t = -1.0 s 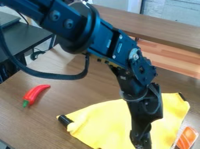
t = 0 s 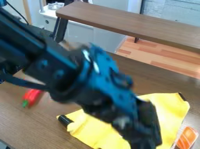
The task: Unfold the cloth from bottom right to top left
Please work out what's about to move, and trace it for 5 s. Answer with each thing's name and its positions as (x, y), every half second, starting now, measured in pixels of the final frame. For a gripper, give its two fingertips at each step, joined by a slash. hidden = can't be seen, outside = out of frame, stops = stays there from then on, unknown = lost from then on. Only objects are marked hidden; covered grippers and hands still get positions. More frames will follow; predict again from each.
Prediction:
yellow cloth with black taped corners: (130, 122) (130, 122) (130, 122) (130, 122) (130, 122) (130, 122) (130, 122) (128, 119) (128, 116) (125, 112) (122, 107)
black robot gripper: outside outside outside outside outside outside outside (148, 117)/(138, 109) (136, 96)/(128, 94) (131, 83)/(123, 82) (125, 71)/(119, 70)

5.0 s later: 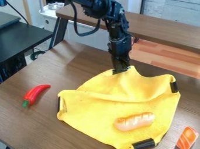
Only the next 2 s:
yellow cloth with black taped corners: (122, 107) (122, 104) (121, 102) stops
black robot gripper: (125, 71)/(119, 70) (124, 66)/(118, 66) (120, 62)/(115, 62) (118, 59)/(112, 59) (115, 57)/(111, 56)

